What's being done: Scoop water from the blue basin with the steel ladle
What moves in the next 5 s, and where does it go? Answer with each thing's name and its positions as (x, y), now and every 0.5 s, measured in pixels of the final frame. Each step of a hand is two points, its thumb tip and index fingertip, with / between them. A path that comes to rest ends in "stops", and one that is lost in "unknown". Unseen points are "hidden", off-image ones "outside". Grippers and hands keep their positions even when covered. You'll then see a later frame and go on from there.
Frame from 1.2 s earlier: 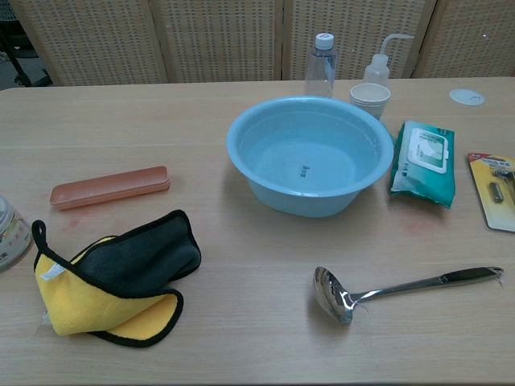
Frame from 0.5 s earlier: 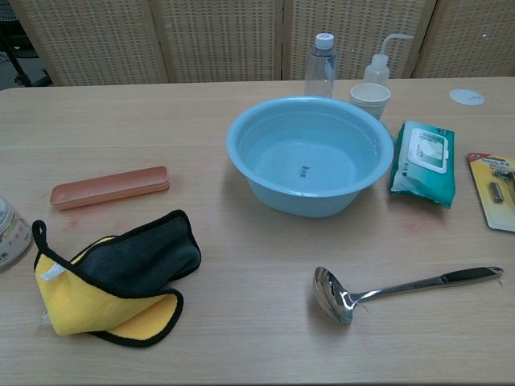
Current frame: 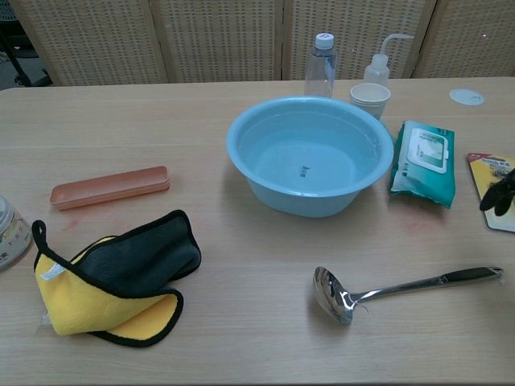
steel ladle: (389, 290) (389, 290) (389, 290) (389, 290) (389, 290) (389, 290) (389, 290) (389, 293) (392, 290) (399, 271) (396, 241)
right robot hand: (513, 259)/(481, 208) (482, 290)/(431, 230) (468, 307)/(414, 246) (440, 297)/(411, 258) (442, 287)/(422, 262) (452, 289)/(431, 265) (456, 287)/(443, 271) (455, 284)/(449, 271) (467, 276)/(461, 261) (491, 258)/(484, 240) (501, 226)/(494, 208)

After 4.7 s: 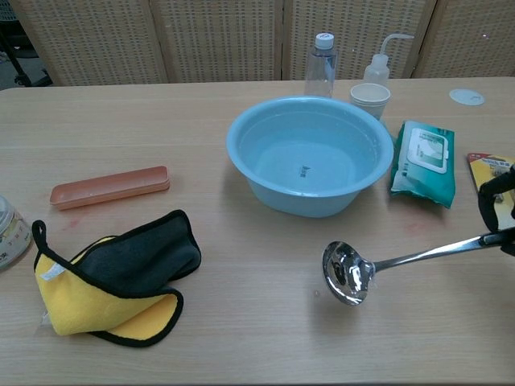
steel ladle: (402, 261) (389, 221) (369, 151) (343, 84) (329, 80) (332, 105) (338, 129) (344, 143) (350, 151) (356, 132) (366, 117)
right robot hand: (501, 249)/(494, 231) (496, 204)/(489, 186) (469, 130)/(463, 113) (432, 62)/(429, 46) (409, 58)/(406, 42) (404, 81)/(399, 67) (407, 105)/(400, 91) (417, 124)/(407, 110) (424, 130)/(415, 116) (430, 108)/(423, 94) (439, 91)/(433, 77)

